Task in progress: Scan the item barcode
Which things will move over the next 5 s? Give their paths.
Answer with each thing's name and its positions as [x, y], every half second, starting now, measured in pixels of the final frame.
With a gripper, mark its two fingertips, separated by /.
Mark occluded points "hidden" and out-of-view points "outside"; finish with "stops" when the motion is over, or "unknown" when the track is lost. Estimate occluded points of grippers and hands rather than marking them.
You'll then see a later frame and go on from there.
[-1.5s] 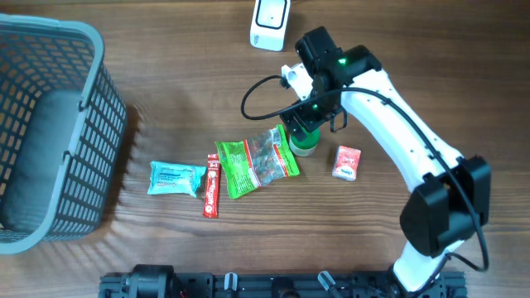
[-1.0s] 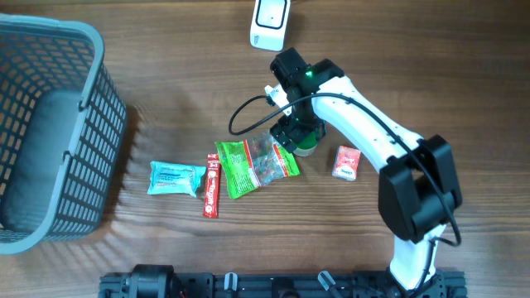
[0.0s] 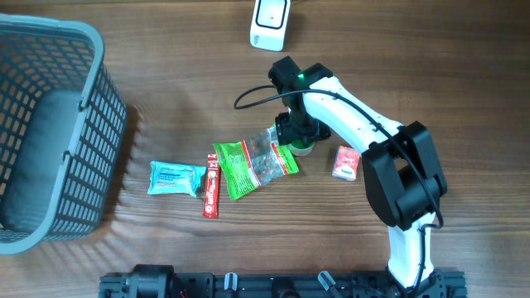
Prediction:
white jar with green lid: [301, 141] [301, 141] [301, 141] [302, 140] [304, 139] [305, 137] [295, 131] [285, 124] [265, 44] [255, 2] [281, 10]
robot's right gripper: [286, 142]/[314, 139] [281, 130]/[316, 143] [284, 132]/[320, 117] [289, 148]/[317, 124] [296, 154]/[315, 137] [295, 146]/[316, 135] [273, 128]/[299, 129] [265, 128]/[290, 133] [239, 58]/[263, 61] [245, 12]/[269, 11] [259, 15]/[282, 15]

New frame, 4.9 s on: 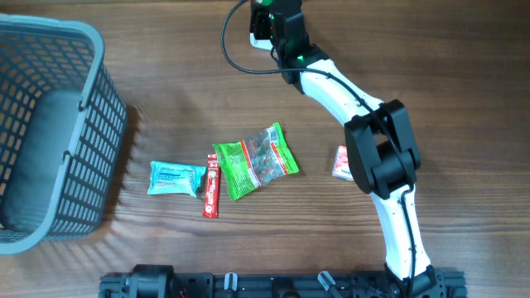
white jar with green lid: [263, 2] [352, 44] [440, 86] [482, 112] stops
small pink tissue pack: [346, 163] [346, 163] [346, 163] [346, 163] [346, 163] [346, 163] [346, 163] [344, 162] [329, 168] [291, 172] [259, 144]
robot's right gripper: [255, 6]/[279, 6] [360, 8]/[385, 17] [462, 77]/[478, 98] [470, 100]/[491, 132] [466, 44]/[496, 82] [324, 121]/[362, 137] [322, 158]/[354, 169] [336, 162]/[345, 165] [335, 166]/[336, 166] [290, 174]/[290, 174] [257, 141]/[257, 142]

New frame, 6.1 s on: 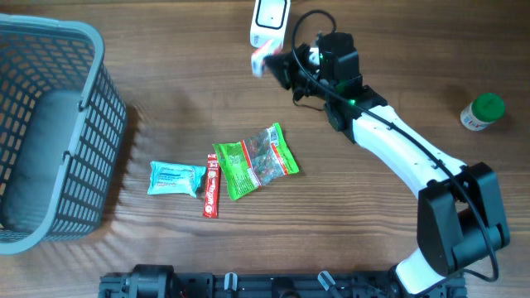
small pink tissue pack: [266, 57] [277, 7] hidden [269, 12] [307, 48] [307, 48] [307, 48] hidden hidden [392, 91] [444, 114]
robot's right gripper: [268, 53]/[268, 53] [275, 12]/[275, 12] outside [265, 11]/[265, 11] [343, 14]/[343, 14] [316, 35]/[354, 44] [290, 56]/[325, 54] [287, 49]/[321, 48] [307, 56]/[309, 56] [411, 88]/[413, 90] [447, 105]/[463, 127]

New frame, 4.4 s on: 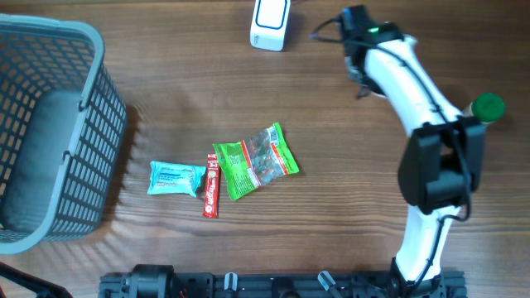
small pink tissue pack: [379, 85] [444, 115] stops
green snack bag: [255, 161] [255, 161] [255, 161] [255, 161] [255, 161] [254, 161] [252, 156] [256, 153] [267, 136] [252, 144] [274, 86]
robot's right gripper: [392, 85]/[394, 86] [450, 113]/[456, 121] [373, 60]/[408, 82] [265, 146]/[305, 154] [229, 172]/[267, 187] [240, 176]/[271, 198] [231, 159]/[255, 187] [248, 172]/[249, 172] [270, 160]/[271, 160] [257, 180]/[257, 178] [272, 110]/[273, 109]

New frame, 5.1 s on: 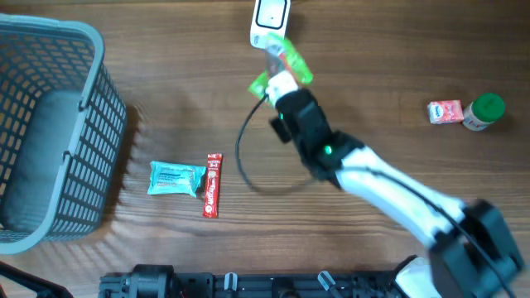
green snack bag: [281, 70] [313, 8] [317, 19] [318, 12] [301, 17] [306, 18] [315, 17] [346, 17] [464, 20] [467, 24] [471, 25]
robot's left gripper: outside outside outside outside outside outside outside outside outside outside outside/[2, 243]
robot's right gripper: [286, 97]/[287, 96] [319, 2]/[320, 1] [329, 18]/[329, 17] [329, 8]/[329, 7] [317, 20]/[317, 19] [291, 42]/[290, 41] [293, 42]/[293, 41] outside [473, 18]/[474, 18] [475, 23]/[475, 22] [476, 23]/[476, 22]

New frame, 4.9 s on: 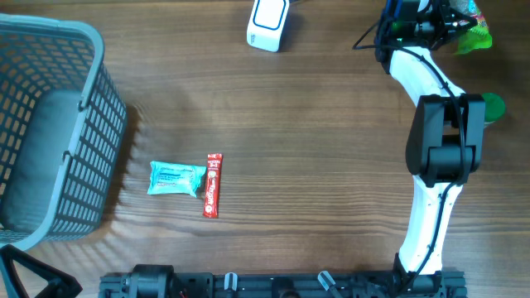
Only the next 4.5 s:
green snack bag: [467, 24] [486, 31] [466, 65] stops
robot's left gripper: outside/[2, 243] outside/[9, 239] outside/[9, 239] outside/[23, 230] outside/[37, 224] [23, 245]/[68, 214] [78, 202]/[123, 183] [83, 205]/[127, 186] [85, 207]/[129, 188] [87, 209]/[130, 189]
robot's right gripper: [475, 23]/[476, 22] [495, 34]/[496, 33] [483, 58]/[509, 40] [435, 15]/[459, 5] outside outside/[522, 13] [283, 85]/[367, 95] [286, 98]/[346, 111] [358, 31]/[394, 13] [337, 78]/[362, 46]

